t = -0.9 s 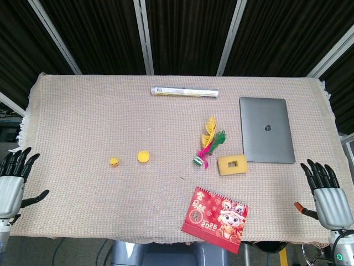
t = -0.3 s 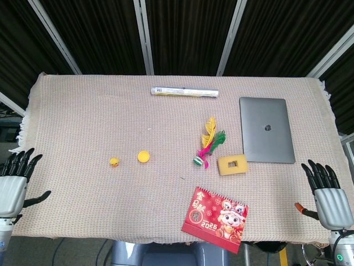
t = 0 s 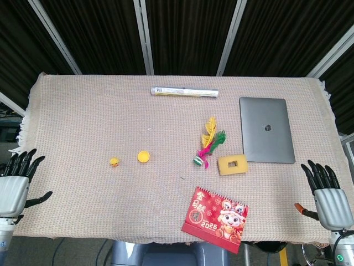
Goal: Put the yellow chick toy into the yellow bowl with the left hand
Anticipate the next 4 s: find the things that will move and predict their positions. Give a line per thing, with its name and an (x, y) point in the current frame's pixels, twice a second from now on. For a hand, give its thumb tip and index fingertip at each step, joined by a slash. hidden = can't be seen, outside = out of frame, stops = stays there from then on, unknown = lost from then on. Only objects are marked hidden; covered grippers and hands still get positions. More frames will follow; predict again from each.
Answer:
yellow chick toy: (114, 162) (114, 162) (114, 162) (114, 162) (115, 162) (122, 157) (137, 155) (144, 156) (144, 156)
left robot hand: (52, 192)/(44, 157) (66, 181)/(63, 160) (102, 171)/(101, 152) (110, 170)/(109, 154) (115, 168)/(114, 156) (122, 162)/(121, 152) (138, 160)/(137, 150) (145, 162)/(145, 147) (136, 159)/(136, 139)
right robot hand: (295, 205)/(302, 165) (296, 205)/(303, 166) (296, 205)/(304, 165) (297, 203)/(306, 164) (298, 202)/(309, 162) stops

